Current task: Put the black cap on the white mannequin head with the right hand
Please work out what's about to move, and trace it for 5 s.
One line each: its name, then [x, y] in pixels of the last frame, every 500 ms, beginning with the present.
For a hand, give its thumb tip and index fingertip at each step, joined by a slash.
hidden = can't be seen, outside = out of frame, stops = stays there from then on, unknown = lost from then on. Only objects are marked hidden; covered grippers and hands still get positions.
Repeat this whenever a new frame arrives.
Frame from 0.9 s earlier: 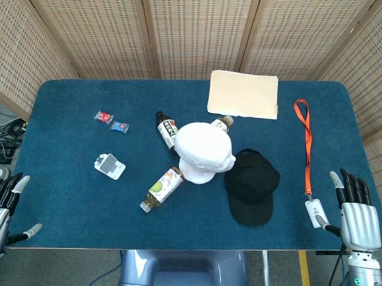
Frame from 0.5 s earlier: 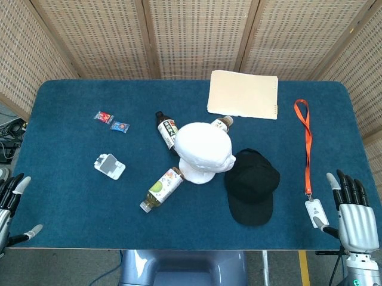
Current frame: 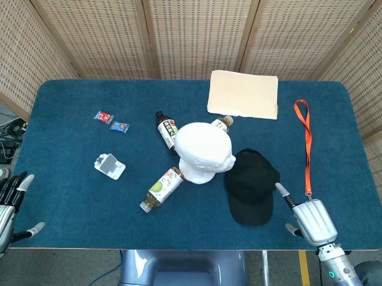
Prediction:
black cap: [252, 187] [252, 187] [252, 187] [252, 184] [257, 172] [264, 151] [265, 142] [261, 141] [272, 114] [251, 102] [234, 115]
left robot hand: [44, 223]/[33, 175] [44, 221]/[32, 173] [42, 219]/[30, 171] [40, 218]/[27, 171] stops
right robot hand: [286, 225]/[276, 184] [258, 221]/[243, 196] [240, 218]/[222, 203] [241, 215]/[222, 199] [250, 206]/[232, 186] [268, 179]/[258, 160] [276, 161]/[273, 145] [275, 160]/[276, 149] [290, 137]/[291, 126] [278, 134]/[280, 123] [264, 148]/[267, 138]

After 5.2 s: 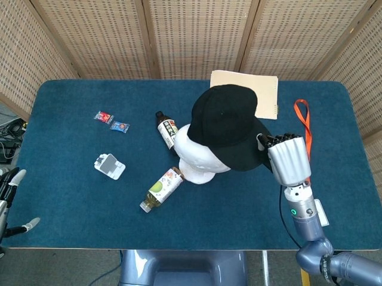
black cap: [229, 127] [213, 132] [207, 138] [204, 145] [207, 147] [211, 150] [214, 149] [212, 153] stops
right robot hand: [258, 159]/[261, 149] [250, 160]/[250, 150] [245, 159]/[244, 150] [240, 162]/[239, 155] [242, 165]/[241, 157] [246, 166]/[246, 158] [250, 167]/[251, 160] [247, 170]/[248, 165] [248, 170]/[232, 136] [258, 167]/[249, 130] [304, 185]/[304, 145]

